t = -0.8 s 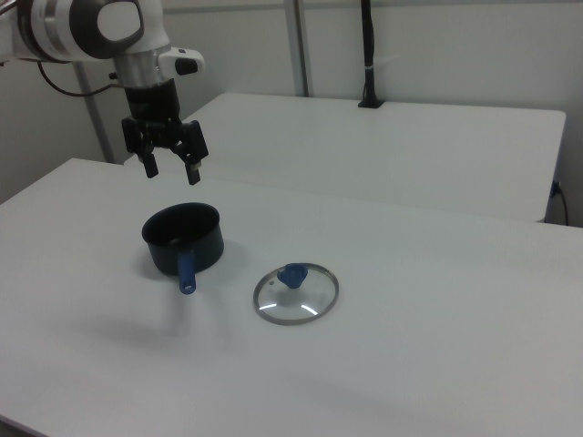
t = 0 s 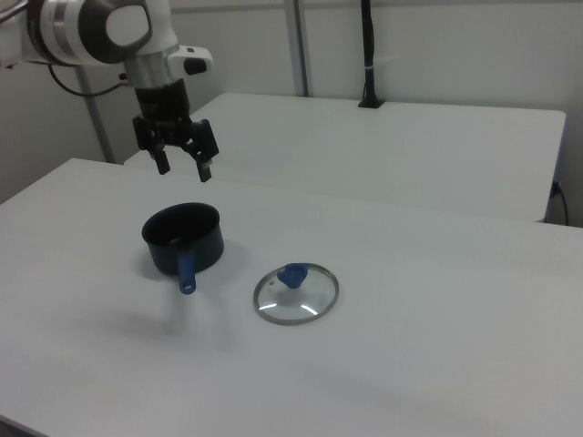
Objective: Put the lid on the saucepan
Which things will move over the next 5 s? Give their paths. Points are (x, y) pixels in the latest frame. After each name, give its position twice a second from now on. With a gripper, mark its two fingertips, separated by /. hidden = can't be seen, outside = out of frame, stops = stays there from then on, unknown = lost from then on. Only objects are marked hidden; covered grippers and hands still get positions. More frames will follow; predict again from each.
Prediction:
glass lid with blue knob: (296, 293) (296, 293) (296, 293) (296, 291) (297, 288) (296, 284) (265, 243) (214, 214) (175, 209) (173, 215) (173, 219)
gripper: (206, 180)/(167, 173) (284, 221)/(250, 210) (330, 272)/(293, 259) (317, 276)/(281, 265) (308, 282)/(284, 274) (310, 277)/(288, 270) (290, 233)/(267, 227) (229, 200)/(208, 196) (168, 196)/(148, 194) (175, 206)/(155, 203) (181, 209)/(163, 206)

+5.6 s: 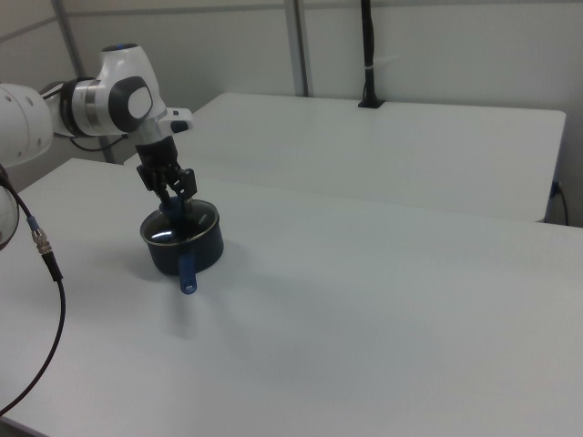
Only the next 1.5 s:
gripper: (188, 212)/(169, 208) (194, 213)/(172, 209) (186, 191)/(156, 185) (200, 174)/(167, 168)

